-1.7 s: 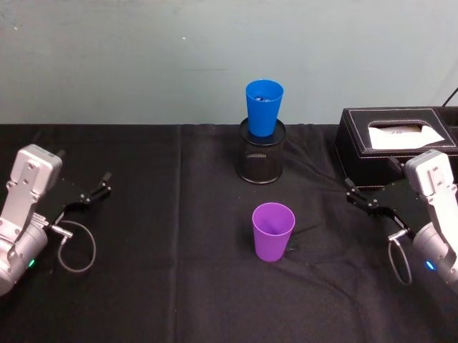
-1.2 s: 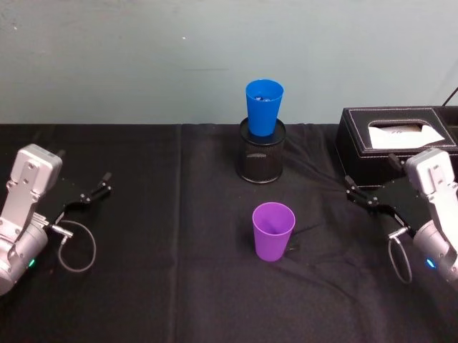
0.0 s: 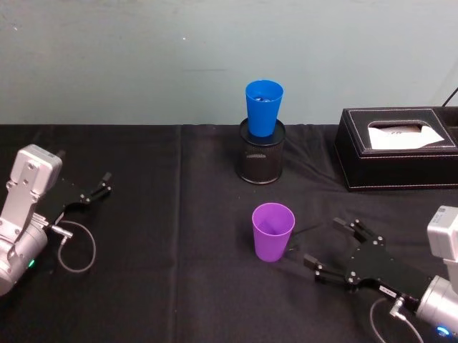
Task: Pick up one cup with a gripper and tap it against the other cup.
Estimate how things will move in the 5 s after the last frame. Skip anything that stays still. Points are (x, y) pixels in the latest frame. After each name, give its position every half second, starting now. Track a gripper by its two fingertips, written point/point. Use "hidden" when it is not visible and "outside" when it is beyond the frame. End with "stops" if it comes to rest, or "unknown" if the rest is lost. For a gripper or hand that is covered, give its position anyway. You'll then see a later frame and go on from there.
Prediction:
purple plastic cup: (273, 232) (273, 232) (273, 232) (273, 232) (273, 232) (273, 231) (273, 231) (273, 230) (274, 229) (280, 220) (281, 202)
robot's right gripper: (307, 258)/(335, 223) (288, 257)/(315, 224) (272, 254)/(299, 220) (262, 248)/(288, 215) (253, 242)/(280, 210) (253, 236)/(280, 206) (253, 233)/(281, 203) (253, 233)/(280, 203) (255, 229)/(276, 206) (260, 225)/(281, 201) (263, 199)/(286, 176)

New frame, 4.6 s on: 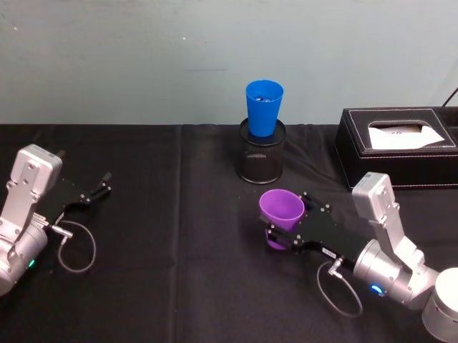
purple plastic cup: (281, 218) (281, 198) (281, 183) (281, 176) (281, 174) (281, 174) (281, 174) (281, 174) (278, 173) (272, 172) (263, 152)
robot's right gripper: (262, 219)/(284, 196) (262, 195)/(286, 172) (259, 178)/(283, 154) (259, 171)/(283, 149) (259, 172)/(283, 149) (259, 172)/(283, 149) (259, 172)/(283, 149) (259, 172)/(283, 149) (259, 172)/(283, 149) (253, 174)/(277, 151) (243, 147)/(268, 130)

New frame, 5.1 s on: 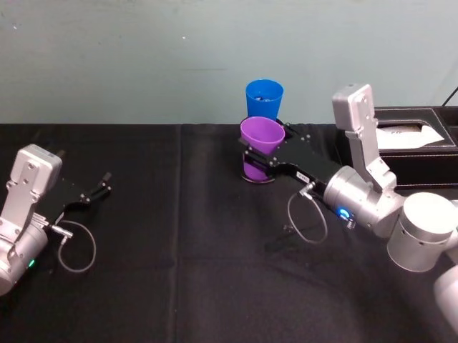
purple plastic cup: (261, 147) (261, 134) (264, 127) (264, 122) (263, 117) (263, 114) stops
robot's right gripper: (241, 142)/(267, 125) (243, 128)/(268, 113) (244, 121)/(270, 106) (244, 112)/(270, 98) (244, 109)/(270, 96) (245, 106)/(271, 93) stops

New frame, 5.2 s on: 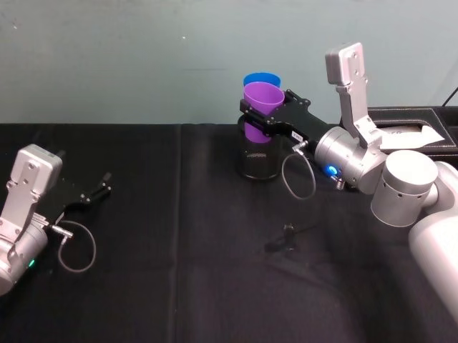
purple plastic cup: (262, 111) (262, 111) (262, 111) (262, 111) (263, 120) (265, 130) (267, 141) (276, 169) (283, 199) (282, 217) (280, 223)
robot's right gripper: (243, 104)/(269, 91) (243, 104)/(269, 91) (243, 104)/(269, 91) (243, 104)/(269, 91) (243, 104)/(269, 91) (245, 116)/(270, 102) (247, 134)/(272, 117) (257, 170)/(282, 151) (264, 197)/(288, 177) (262, 216)/(287, 197) (260, 221)/(285, 201)

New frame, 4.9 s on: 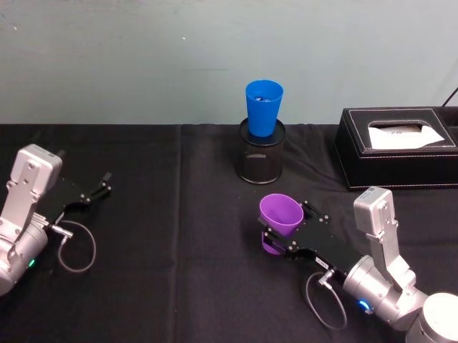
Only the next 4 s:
robot's right gripper: (260, 221)/(285, 202) (257, 224)/(289, 199) (256, 223)/(290, 196) (278, 178)/(317, 158) (328, 168)/(371, 160) stops

